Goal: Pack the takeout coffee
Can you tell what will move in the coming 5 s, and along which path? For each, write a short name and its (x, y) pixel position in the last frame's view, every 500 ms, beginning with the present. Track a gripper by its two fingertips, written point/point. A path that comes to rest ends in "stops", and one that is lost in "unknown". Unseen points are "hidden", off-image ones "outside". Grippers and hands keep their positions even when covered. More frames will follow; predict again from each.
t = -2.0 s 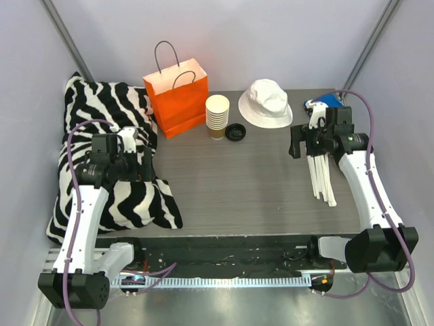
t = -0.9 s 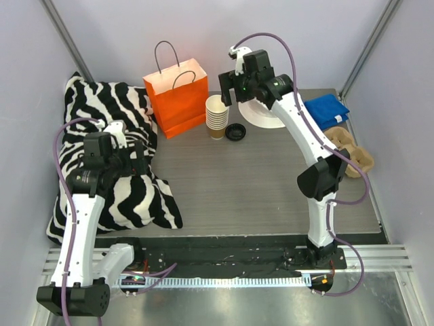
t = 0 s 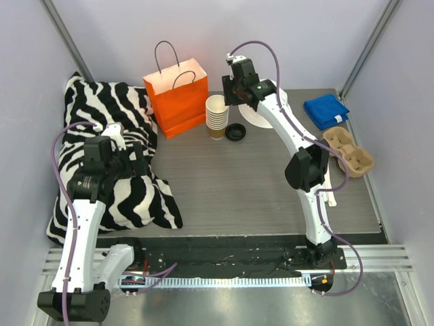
brown paper cup: (217, 108) (217, 108) (217, 108) (218, 108) (218, 107) (217, 106) (219, 97) (224, 85) (239, 133) (238, 183) (239, 181)
robot's left gripper: (120, 167)/(146, 164) (120, 167)/(146, 164) (120, 167)/(146, 164) (120, 167)/(146, 164) (121, 167)/(147, 164) (122, 167)/(147, 164) (122, 167)/(148, 164) (122, 167)/(148, 163) (130, 162)/(155, 164) (142, 166)/(164, 170) (143, 166)/(165, 170)
robot's right gripper: (225, 101)/(235, 99) (227, 100)/(232, 100) (227, 101)/(230, 100) (228, 101)/(228, 101) (228, 101)/(228, 101) (227, 99)/(227, 99) (231, 89)/(232, 89) (238, 68)/(238, 68) (248, 125)/(248, 125) (245, 170)/(245, 170) (245, 171)/(247, 170)

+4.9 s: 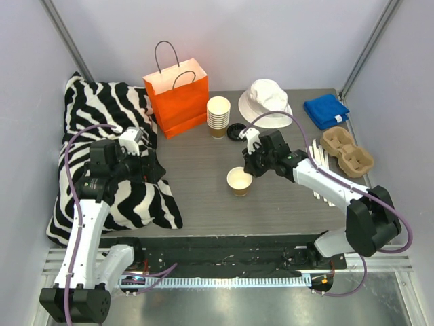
black plastic lid: (237, 132) (237, 132) (237, 132) (241, 132) (247, 132) (252, 132) (258, 146) (257, 169) (251, 185) (247, 184) (237, 163)
robot's left gripper: (143, 166)/(165, 170) (143, 166)/(165, 170) (144, 165)/(165, 168) (144, 164)/(165, 167) (144, 164)/(165, 167) (144, 163)/(165, 169) (163, 146)/(178, 170) (225, 173)/(216, 201) (253, 181)/(239, 202) (248, 189)/(245, 194) (235, 162)/(236, 168)
robot's right gripper: (246, 170)/(246, 169) (243, 173)/(254, 165) (245, 116)/(259, 114) (245, 131)/(258, 131) (244, 132)/(254, 132) (252, 135)/(252, 135) (268, 133)/(269, 133) (260, 174)/(260, 174) (253, 182)/(253, 182) (247, 183)/(247, 183) (261, 118)/(273, 113)

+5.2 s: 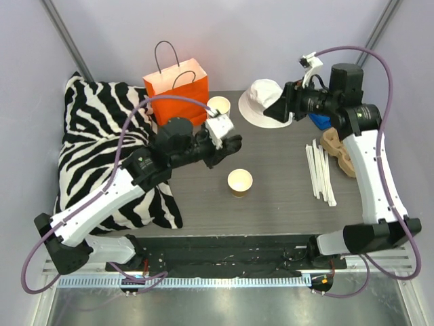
black plastic lid: (229, 145) (222, 122) (225, 122) (225, 123) (224, 125) (224, 125) (225, 127) (227, 130) (237, 143) (242, 161) (241, 178)
robot's left gripper: (230, 143)/(234, 149) (223, 119)/(226, 120) (226, 119)/(229, 119) (225, 121)/(229, 121) (225, 122)/(229, 122) (226, 123)/(229, 122) (226, 125)/(230, 125) (226, 127)/(231, 126) (192, 137)/(210, 139) (171, 150)/(188, 149) (170, 153)/(186, 151)
robot's right gripper: (265, 111)/(278, 106) (260, 120)/(270, 119) (242, 121)/(249, 120) (239, 119)/(245, 118) (239, 119)/(245, 119) (235, 128)/(239, 127) (234, 127)/(238, 127) (236, 129)/(236, 129) (253, 133)/(253, 133) (245, 164)/(245, 164) (245, 169)/(245, 169)

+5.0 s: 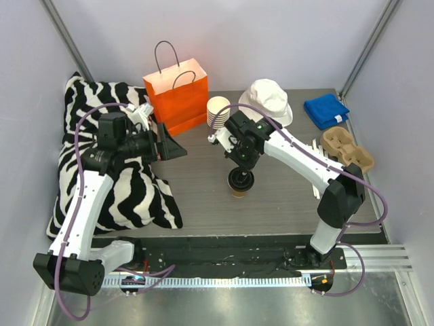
robot's left gripper: (171, 153)/(186, 151) (172, 153)/(187, 150) (172, 152)/(188, 149) (172, 152)/(188, 149) (172, 152)/(188, 149) (173, 153)/(188, 150) (184, 159)/(197, 158) (229, 181)/(231, 180) (240, 177)/(240, 177) (238, 184)/(239, 184) (236, 191)/(236, 191)
robot's right gripper: (245, 170)/(245, 169) (244, 170)/(245, 170) (245, 170)/(245, 170) (246, 171)/(246, 171) (245, 172)/(245, 171) (242, 175)/(245, 170) (245, 165)/(250, 159) (240, 178)/(243, 176) stops

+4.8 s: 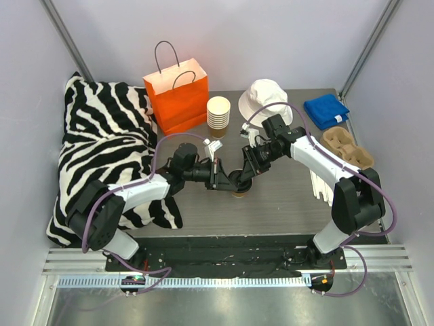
robot's left gripper: (237, 189)/(237, 189) (237, 191)/(237, 191) (238, 189)/(238, 189) (238, 187)/(238, 187) (238, 185)/(238, 185) (234, 179)/(234, 179) (237, 175)/(237, 175) stops

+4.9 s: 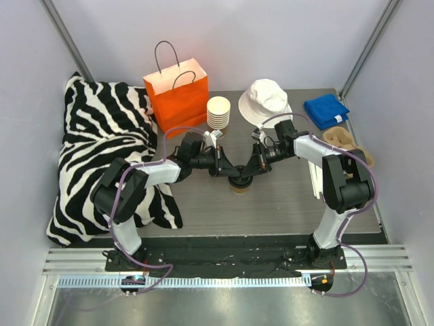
robot's left gripper: (238, 174)/(238, 174) (238, 174)/(238, 174) (238, 174)/(238, 174) (238, 173)/(238, 173) (236, 177)/(236, 177) (241, 181)/(241, 181) (243, 178)/(243, 178) (243, 177)/(243, 177) (242, 177)/(242, 177) (238, 174)/(238, 174) (230, 168)/(233, 166)
robot's right gripper: (243, 176)/(244, 176) (243, 176)/(244, 176) (243, 177)/(244, 177) (243, 177)/(244, 177) (245, 177)/(246, 177) (244, 174)/(245, 174) (241, 170)/(241, 170) (239, 172)/(239, 172) (239, 172)/(239, 173) (239, 172)/(239, 172) (236, 156)/(241, 157)

